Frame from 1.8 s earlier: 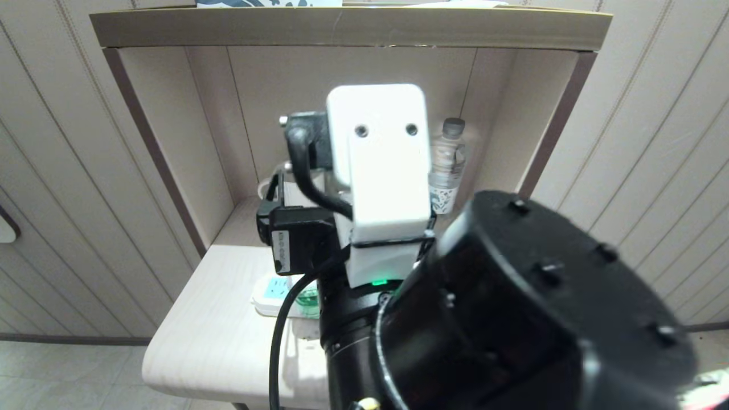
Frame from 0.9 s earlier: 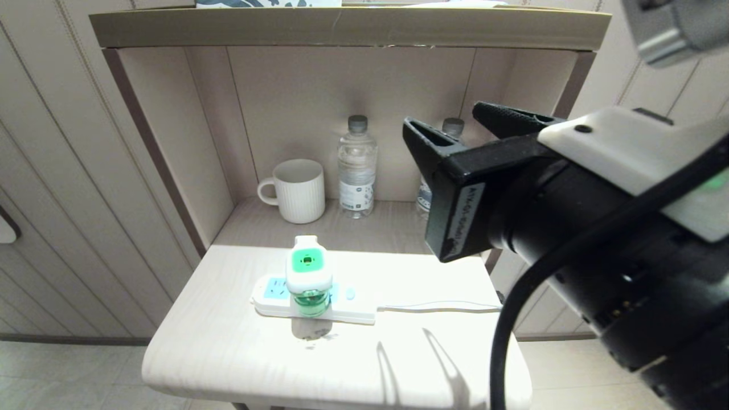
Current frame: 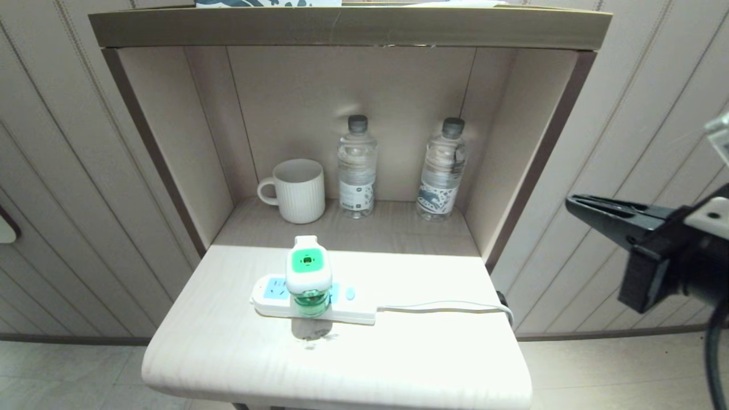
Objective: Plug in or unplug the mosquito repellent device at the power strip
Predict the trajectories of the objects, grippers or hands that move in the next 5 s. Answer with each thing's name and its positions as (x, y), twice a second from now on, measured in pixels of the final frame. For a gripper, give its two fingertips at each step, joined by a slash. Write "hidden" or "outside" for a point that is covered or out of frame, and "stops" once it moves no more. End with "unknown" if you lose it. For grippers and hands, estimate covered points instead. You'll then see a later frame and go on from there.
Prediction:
robot's right gripper: (562, 207)/(565, 206) (674, 325)/(677, 324) outside outside outside outside outside stops

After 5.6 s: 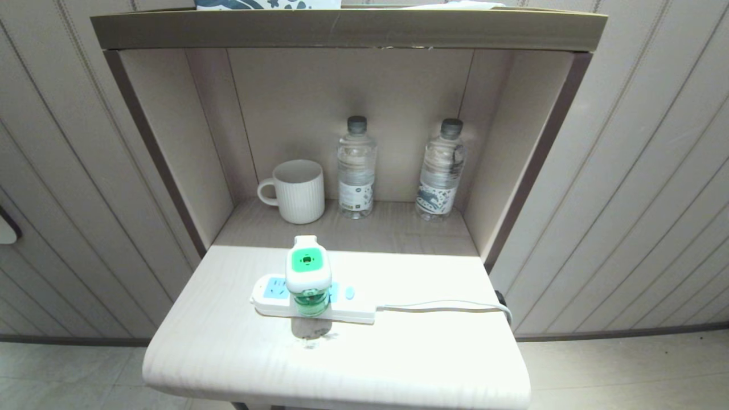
white and green mosquito repellent device: (309, 276) (309, 276) (309, 276) (309, 276) (309, 276) (309, 276) (373, 275) (402, 274) (400, 274) (414, 275) (445, 276)

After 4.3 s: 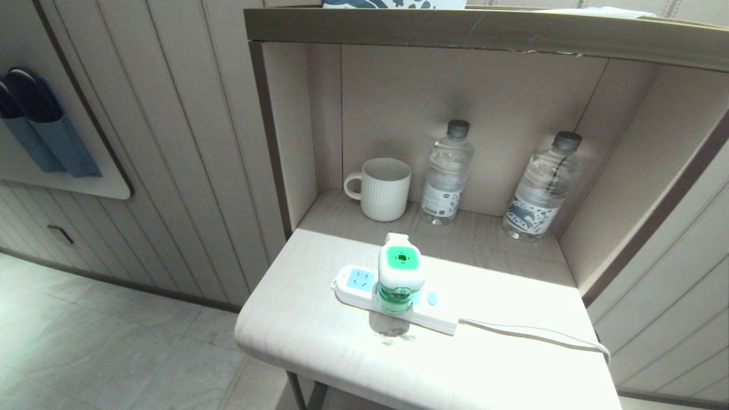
white and green mosquito repellent device: (400, 274) (431, 275) (475, 276) (497, 279) (497, 280) (485, 279) (451, 274) (417, 270) (406, 269) stops
robot's right gripper: outside outside outside outside outside outside outside outside outside outside (671, 174)/(672, 174)

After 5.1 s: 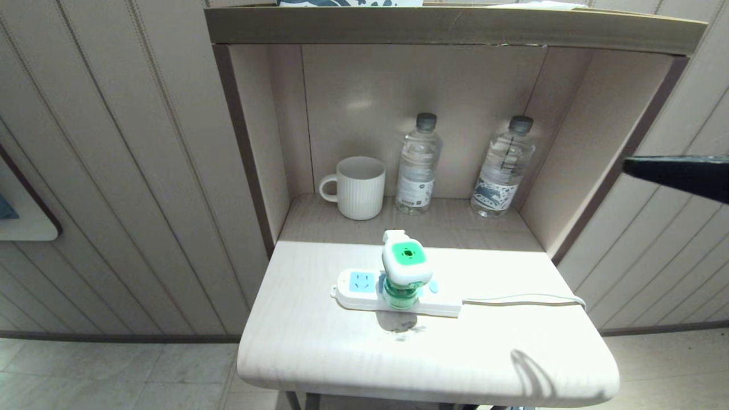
robot's right gripper: (612, 174)/(614, 173) (499, 165)/(502, 165) (456, 203)/(462, 204) (406, 224)/(464, 223) (383, 246)/(459, 241) (368, 256)/(452, 248) (365, 258)/(451, 250) (364, 257)/(450, 248) (361, 257)/(446, 247) (361, 255)/(446, 243) (357, 259)/(439, 243)

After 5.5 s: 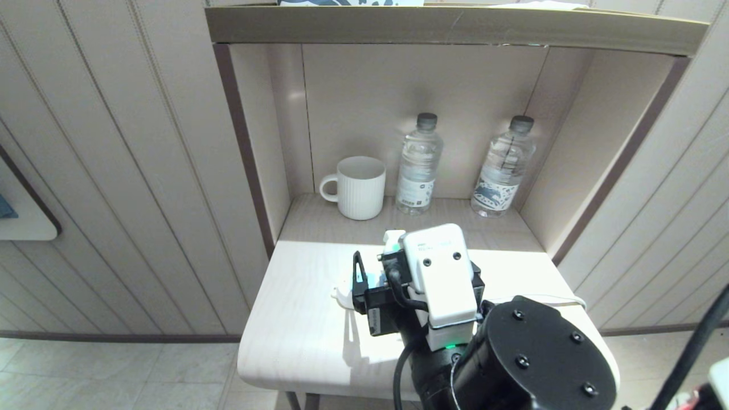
robot's right gripper: (356, 261)/(438, 243) (354, 260)/(436, 243) (355, 257)/(436, 240) (354, 255)/(435, 237) (350, 254)/(431, 234) (350, 253)/(431, 233) (351, 243)/(432, 228) (352, 248)/(433, 232) (353, 252)/(433, 238) stops

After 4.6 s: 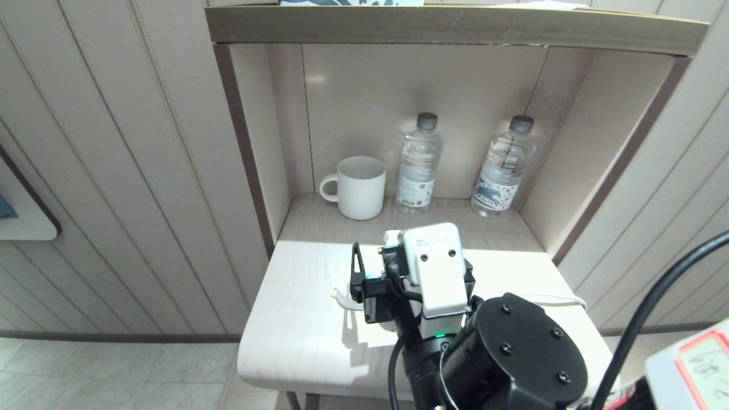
white and green mosquito repellent device: (406, 269) (406, 269) (406, 269) (406, 269) (406, 269) (409, 265) (433, 241) (487, 240) (544, 246) (563, 278) (559, 297)
robot's right gripper: (355, 252)/(434, 239) (356, 253)/(435, 241) (356, 254)/(434, 243) (359, 253)/(436, 241) (375, 255)/(416, 248) (378, 249)/(419, 242) (395, 221)/(441, 208) (432, 209)/(483, 190) (483, 224)/(532, 205) (503, 272)/(545, 254) (495, 288)/(536, 268)

